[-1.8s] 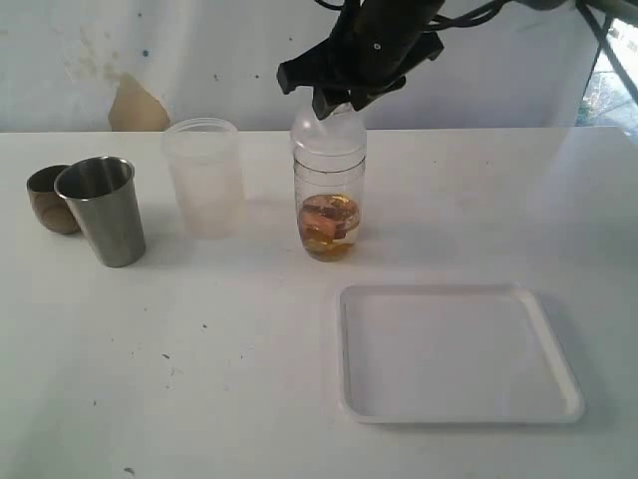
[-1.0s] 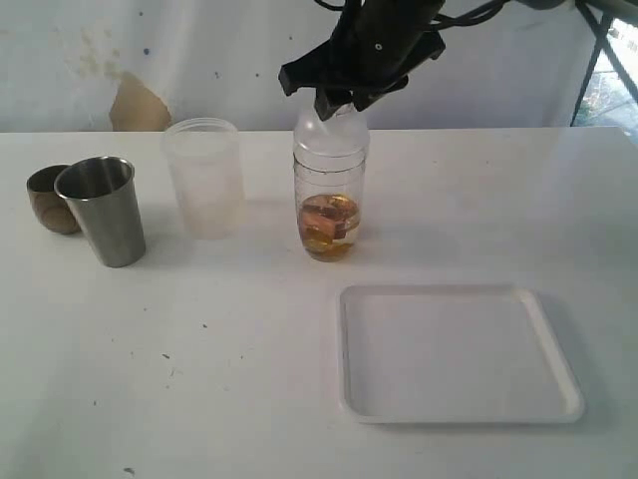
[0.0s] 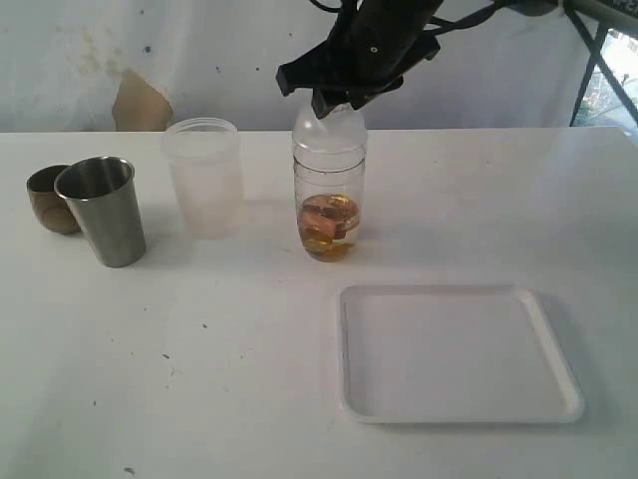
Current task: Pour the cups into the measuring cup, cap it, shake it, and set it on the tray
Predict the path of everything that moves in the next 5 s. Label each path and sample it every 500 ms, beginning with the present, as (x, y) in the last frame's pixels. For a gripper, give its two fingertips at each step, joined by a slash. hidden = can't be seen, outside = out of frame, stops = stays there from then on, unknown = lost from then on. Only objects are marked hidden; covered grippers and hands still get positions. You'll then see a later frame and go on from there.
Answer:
clear dome lid: (330, 135) (329, 135) (331, 137) (331, 134) (326, 127) (329, 126) (330, 129) (331, 133) (331, 136) (358, 152) (373, 167)
robot's right gripper: (315, 116)/(349, 107) (315, 116)/(348, 108) (320, 122)/(354, 113) (320, 115)/(354, 107) (316, 109)/(350, 102) (321, 104)/(355, 97) (321, 105)/(355, 98) (320, 113)/(353, 105) (317, 114)/(356, 105) (310, 127)/(367, 112) (434, 67)/(497, 59)

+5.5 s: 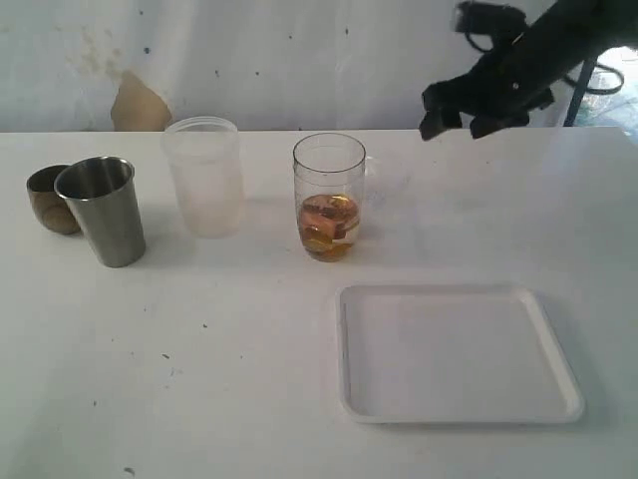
clear dome lid: (378, 180) (404, 174) (431, 168) (428, 181) (426, 194) (444, 210) (439, 214) (436, 215) (434, 211) (434, 213) (446, 216)
robot's right gripper: (419, 140)/(463, 137) (391, 190)/(415, 163) (408, 187)/(409, 186) (433, 191)/(436, 191) (412, 169)/(413, 172) (425, 168)/(432, 189) (426, 194)/(442, 220) (452, 167)/(474, 179) (431, 187)/(438, 146) (435, 226)/(429, 183) (426, 244)/(419, 202)

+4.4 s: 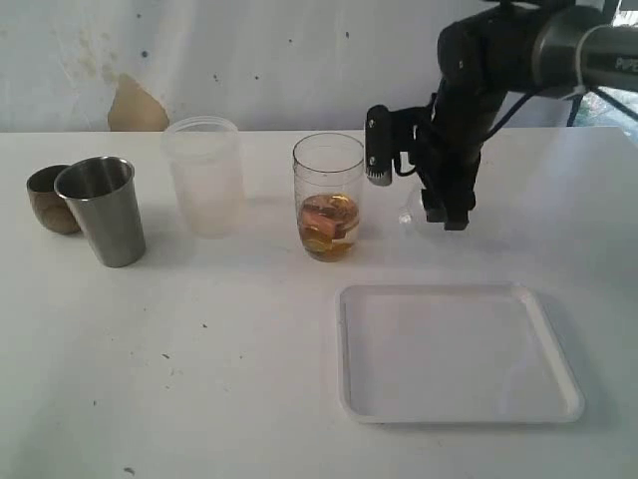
clear dome lid: (432, 213) (443, 215) (463, 224) (474, 186) (433, 158) (380, 136) (327, 114) (311, 119) (300, 125) (304, 130) (305, 135)
robot's right gripper: (435, 219)/(430, 175) (426, 237)/(419, 195) (440, 248)/(435, 221) (439, 204)/(439, 175) (369, 56)/(386, 33) (320, 50)/(335, 29) (310, 79)/(325, 61) (274, 76)/(291, 56) (275, 90)/(292, 71) (280, 102)/(297, 82) (281, 112)/(297, 90)

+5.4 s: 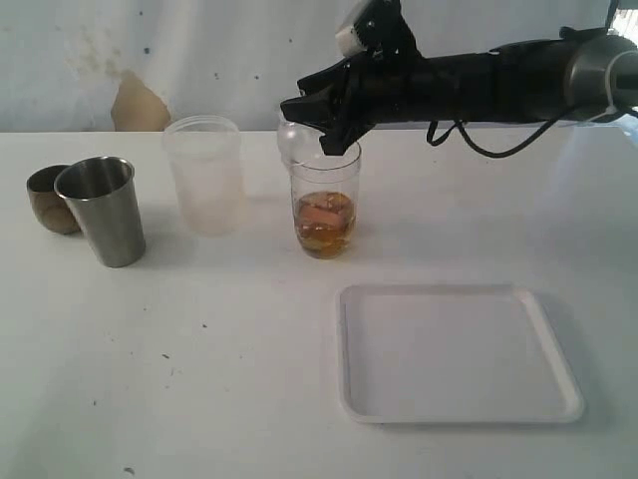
clear dome lid: (306, 139) (291, 165) (275, 190) (256, 200) (235, 199) hidden hidden (229, 197) hidden hidden hidden
clear measuring cup with amber drink: (325, 195) (328, 194) (331, 194) (334, 194) (336, 194) stops
translucent plastic cup: (204, 178) (200, 175) (195, 173) (160, 163) (109, 149) stops
robot's right gripper: (282, 113)/(298, 91) (285, 111)/(302, 91) (291, 113)/(308, 91) (299, 78)/(320, 55) (276, 96)/(298, 66) (195, 226)/(220, 193) (176, 232)/(211, 208) (185, 201)/(221, 181) (202, 219)/(236, 201) (196, 210)/(230, 193) (188, 216)/(222, 199)

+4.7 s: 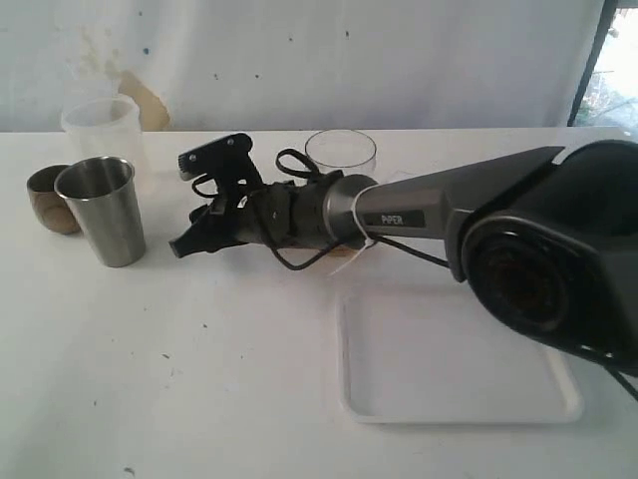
clear dome lid: hidden hidden hidden (202, 173) (192, 178) (194, 173) (200, 169) (200, 184) (189, 192) (182, 200) (175, 190)
robot's left gripper: outside outside outside outside outside outside outside/(19, 158) (105, 188)/(134, 285) (134, 198)/(154, 276) (148, 189)/(168, 262) (151, 200)/(168, 252)
robot's right gripper: (195, 226)/(229, 209) (197, 233)/(220, 221) (175, 217)/(176, 216) (162, 196)/(163, 195) (160, 202)/(161, 202) (160, 203)/(162, 202) (174, 197)/(175, 196) (175, 215)/(176, 214) (165, 220)/(166, 219) (155, 226)/(156, 226) (145, 227)/(146, 226)

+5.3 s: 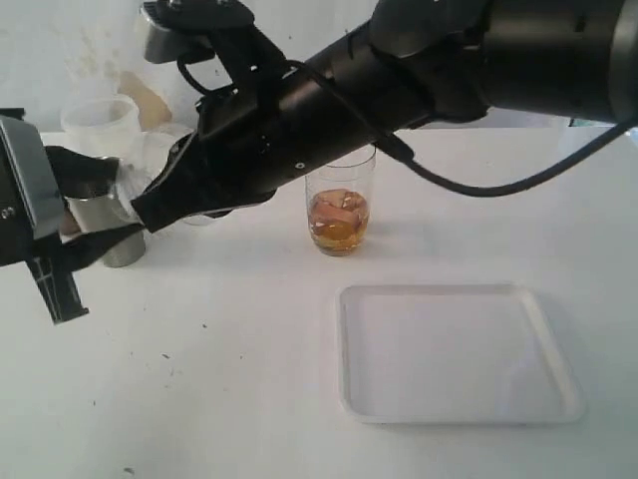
clear dome lid: (170, 176) (181, 100) (263, 100) (324, 97) (315, 99) (328, 115) (332, 123) (334, 128) (336, 133) stops
robot's left gripper: (127, 167)/(145, 220) (151, 75)/(155, 129) (258, 59)/(237, 97) (321, 57)/(291, 83) (321, 57)/(287, 73) (332, 68)/(297, 78) (341, 81)/(305, 89) (343, 84)/(308, 91) (349, 97)/(313, 102) stops
robot's right gripper: (148, 207)/(157, 201) (323, 65)/(384, 24) (492, 75)/(565, 30) (562, 83)/(562, 83) (457, 140)/(457, 140) (434, 167)/(434, 167) (398, 187)/(398, 187) (386, 190)/(386, 190) (378, 188)/(378, 188) stops

